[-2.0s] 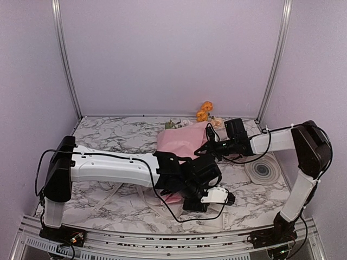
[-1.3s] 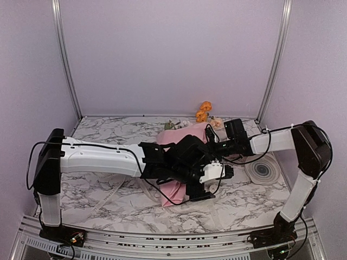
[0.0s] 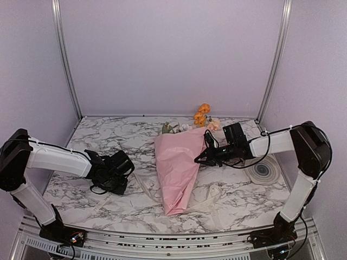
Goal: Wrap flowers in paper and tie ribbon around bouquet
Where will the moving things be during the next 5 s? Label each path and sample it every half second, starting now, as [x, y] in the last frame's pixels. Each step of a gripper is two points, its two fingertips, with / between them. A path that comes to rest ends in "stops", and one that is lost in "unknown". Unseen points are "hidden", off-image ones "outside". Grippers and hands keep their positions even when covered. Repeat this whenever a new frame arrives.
flower bouquet in pink paper: [179, 160] [178, 162] [178, 163] [177, 164] [175, 166] [174, 168] [174, 170] stops
cream printed ribbon: [164, 200] [164, 200] [164, 200] [164, 200] [171, 197] [178, 198] [182, 200] stops
robot's left gripper: [117, 188]/[119, 189] [114, 175]/[114, 175] [111, 181]/[125, 186] [122, 181]/[122, 181] [125, 164]/[125, 164] [168, 175]/[168, 175] [180, 193]/[180, 193] stops
robot's right gripper: [195, 161]/[195, 161] [194, 163]/[194, 163] [193, 164]/[193, 164] [192, 165]/[192, 165] [190, 167]/[190, 167] [187, 170]/[187, 170] [189, 172]/[192, 174] [212, 164]/[220, 164] [209, 218]/[225, 210] [215, 217]/[225, 212] [217, 205]/[217, 205]

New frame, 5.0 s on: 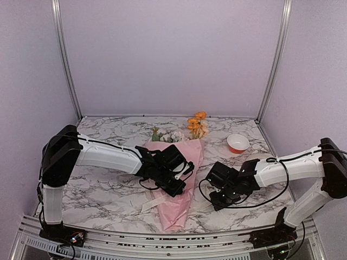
cream printed ribbon: [182, 200] [193, 188] [209, 168] [185, 183] [171, 190] [170, 192] [171, 191] [172, 185] [171, 180] stops
robot's left gripper: [181, 194]/[181, 194] [181, 194]/[181, 194] [181, 194]/[181, 194] [181, 194]/[181, 194] [181, 194]/[181, 194] [182, 194]/[182, 194] [182, 194]/[182, 194] [185, 187]/[185, 187] [183, 143]/[183, 143] [175, 141]/[186, 148] [158, 151]/[168, 162]
robot's right gripper: [217, 204]/[217, 204] [249, 161]/[249, 161] [266, 78]/[266, 78] [191, 122]/[191, 122] [138, 138]/[139, 138] [160, 124]/[170, 122] [186, 154]/[189, 155] [190, 169]/[192, 169] stops

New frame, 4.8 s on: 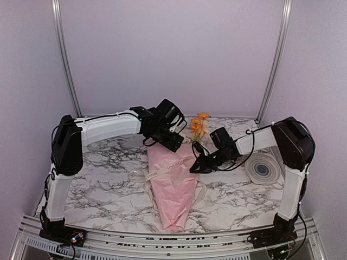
robot's left gripper: [165, 138]/[179, 147] [161, 165]/[167, 184] [163, 173]/[164, 176] [160, 172]/[160, 172] [162, 171]/[162, 171] [159, 163]/[164, 170] [132, 167]/[137, 171] [132, 172]/[145, 181] [144, 175]/[156, 184] [145, 178]/[156, 185] [157, 183]/[157, 183]

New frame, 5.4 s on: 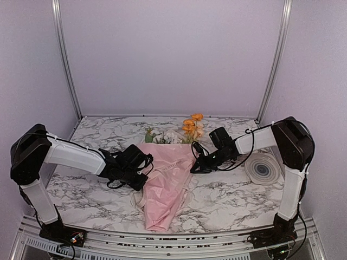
cream printed ribbon: [163, 181] [162, 180] [162, 178] [162, 178] [161, 181] [161, 181] [161, 181] [161, 180] [161, 181] [160, 185] [158, 187]
robot's left gripper: [142, 182]/[142, 182] [135, 179]/[137, 180] [135, 179]/[138, 181] [135, 180]/[138, 182] [126, 171]/[137, 180] [133, 165]/[144, 179] [151, 169]/[155, 178] [154, 169]/[154, 169] [150, 169]/[150, 169] [148, 194]/[148, 194] [147, 197]/[147, 197]
robot's right gripper: [192, 171]/[193, 171] [191, 171]/[192, 171] [197, 162]/[199, 162] [172, 169]/[174, 168] [182, 176]/[183, 176] stops

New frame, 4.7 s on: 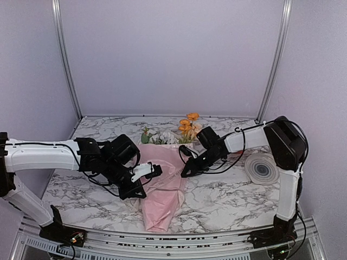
robot's left gripper: [145, 197]/[145, 197] [146, 179]/[146, 179] [142, 174]/[142, 174] [155, 181]/[155, 181] [158, 182]/[158, 182] stops
robot's right gripper: [183, 176]/[184, 176] [183, 176]/[184, 176] [183, 176]/[184, 176] [182, 176]/[184, 176] [187, 163]/[189, 163] [193, 155]/[201, 155] [194, 166]/[202, 162] [190, 178]/[195, 173] [197, 184]/[201, 181] [192, 179]/[199, 171] [188, 186]/[192, 180]

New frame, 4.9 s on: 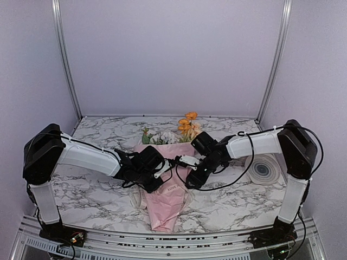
flower bouquet in pink paper: [166, 173] [166, 173] [168, 172] [169, 172] [169, 172] [171, 171] [175, 173] stops
cream printed ribbon: [165, 188] [167, 186] [171, 184] [171, 184] [172, 184] [174, 184] [179, 187] stops
robot's left gripper: [158, 182]/[158, 182] [158, 182]/[158, 182] [159, 181]/[159, 181] [161, 181]/[161, 181] [161, 181]/[161, 181] [163, 182]/[163, 182] [169, 186]/[169, 186] stops
robot's right gripper: [187, 187]/[192, 179] [197, 178]/[197, 178] [195, 152]/[195, 152] [197, 164]/[200, 163] [197, 162]/[205, 161] [202, 171]/[210, 169] [210, 156]/[225, 154] [202, 167]/[218, 168] [204, 170]/[218, 171] [209, 172]/[212, 173] [200, 182]/[206, 187]

